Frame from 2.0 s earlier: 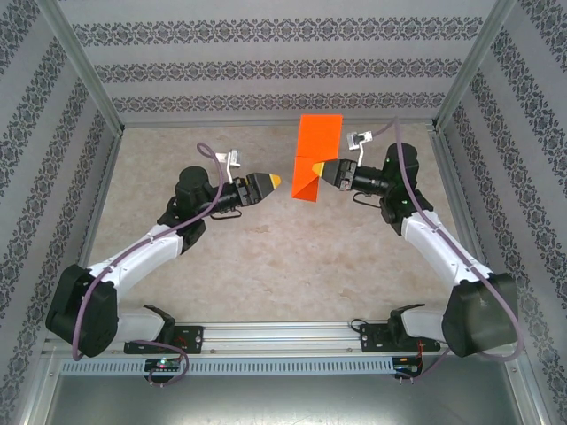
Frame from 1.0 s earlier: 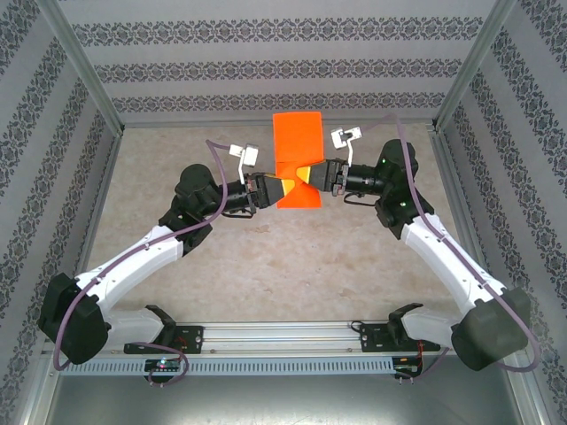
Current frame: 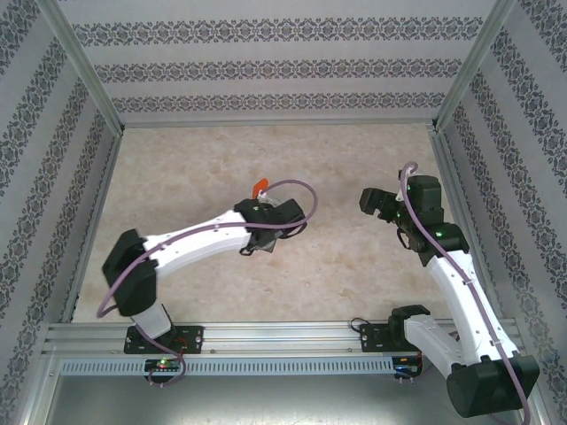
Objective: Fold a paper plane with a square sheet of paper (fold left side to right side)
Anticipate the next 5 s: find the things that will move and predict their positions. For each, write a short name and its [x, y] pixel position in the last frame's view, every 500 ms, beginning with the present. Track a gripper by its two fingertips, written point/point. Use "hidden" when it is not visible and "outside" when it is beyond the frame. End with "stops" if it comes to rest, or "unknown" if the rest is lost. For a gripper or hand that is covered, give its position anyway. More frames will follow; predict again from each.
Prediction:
orange paper sheet: [258, 211] [260, 233] [271, 240] [277, 239] [278, 238] stops
robot's left gripper: [252, 232]/[253, 232] [260, 244]/[260, 244] [277, 251]/[279, 252] [282, 245]/[298, 250] [253, 228]/[272, 224] [256, 237]/[273, 232] [259, 242]/[275, 237] [263, 243]/[277, 238] [266, 241]/[275, 238] [265, 238]/[275, 235] [264, 241]/[272, 238]
robot's right gripper: [367, 195]/[398, 203] [371, 196]/[403, 204] [367, 202]/[398, 209] [355, 207]/[384, 213] [310, 217]/[321, 220] [284, 211]/[294, 212] stops

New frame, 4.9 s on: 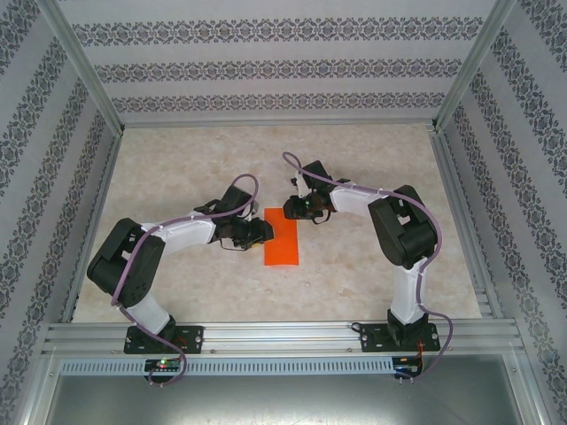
robot's right gripper: [287, 215]/[294, 215] [286, 214]/[294, 214] [286, 214]/[295, 213] [286, 214]/[295, 213] [286, 214]/[295, 213] [286, 213]/[295, 213] [293, 208]/[311, 204] [284, 269]/[299, 249] [272, 269]/[283, 249] [275, 261]/[278, 254] [275, 262]/[275, 262]

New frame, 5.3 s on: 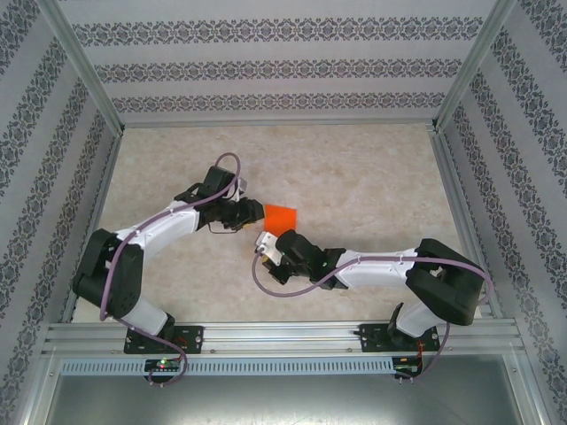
robot's left gripper: [256, 221]/[264, 217] [276, 212]/[280, 211] [283, 222]/[286, 222] [283, 223]/[286, 222] [283, 223]/[285, 222] [283, 223]/[285, 222] [284, 223]/[285, 222] [283, 223]/[286, 222] [283, 212]/[291, 210] [266, 215]/[268, 214] [278, 234]/[280, 233]
robot's right gripper: [266, 259]/[266, 259] [268, 259]/[268, 259] [272, 255]/[272, 255] [285, 244]/[286, 244] [290, 241]/[290, 241] [292, 241]/[293, 241] [293, 242]/[293, 242] [292, 241]/[292, 241] [289, 241]/[289, 241] stops

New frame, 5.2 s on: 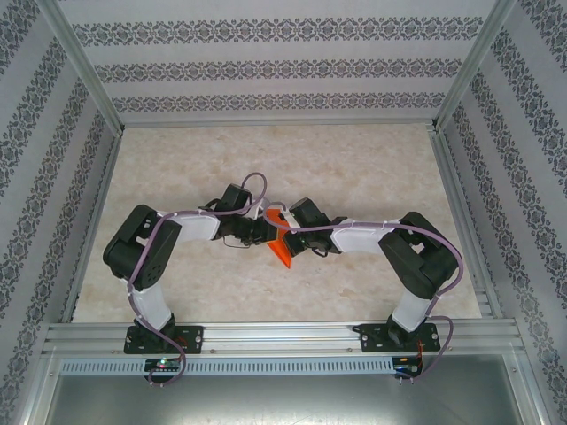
robot's right gripper: [288, 241]/[288, 241] [288, 241]/[288, 241] [287, 240]/[291, 237] [281, 247]/[284, 246] [277, 265]/[279, 264] [278, 267]/[281, 267] [280, 267]/[282, 266] [281, 267]/[283, 267] [284, 266]/[284, 266] stops

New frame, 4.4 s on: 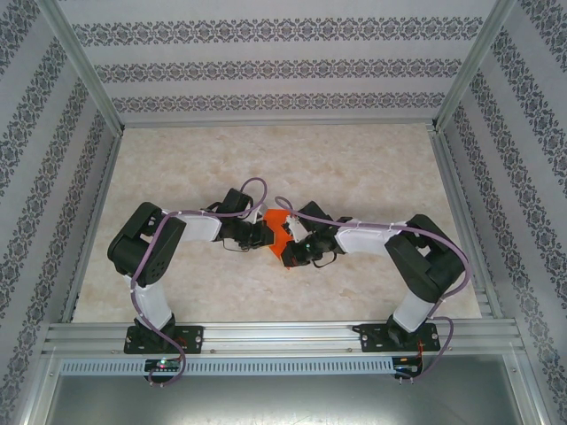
robot's left gripper: [274, 243]/[275, 243] [274, 243]/[275, 243] [272, 238]/[274, 237] [281, 254]/[283, 254] [281, 254]/[282, 253] [280, 250]/[280, 250] [272, 238]/[272, 238] [263, 230]/[264, 230] [249, 220]/[251, 220] [276, 236]/[278, 236] [278, 237]/[279, 237]

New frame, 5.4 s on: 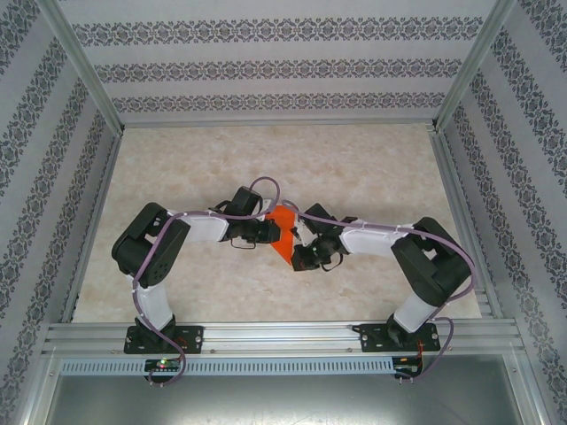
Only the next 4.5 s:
robot's left gripper: [277, 237]/[280, 237] [258, 215]/[270, 213] [248, 235]/[261, 229] [253, 239]/[267, 233] [267, 234]/[274, 231] [271, 230]/[276, 228] [274, 224]/[278, 222] [274, 223]/[278, 221] [271, 221]/[279, 218] [256, 215]/[270, 208]
robot's right gripper: [294, 268]/[295, 268] [292, 236]/[301, 236] [284, 240]/[288, 239] [288, 238]/[289, 238] [289, 240]/[290, 240] [293, 231]/[302, 228] [280, 255]/[290, 249] [281, 253]/[290, 248] [283, 251]/[287, 249] [284, 253]/[285, 253]

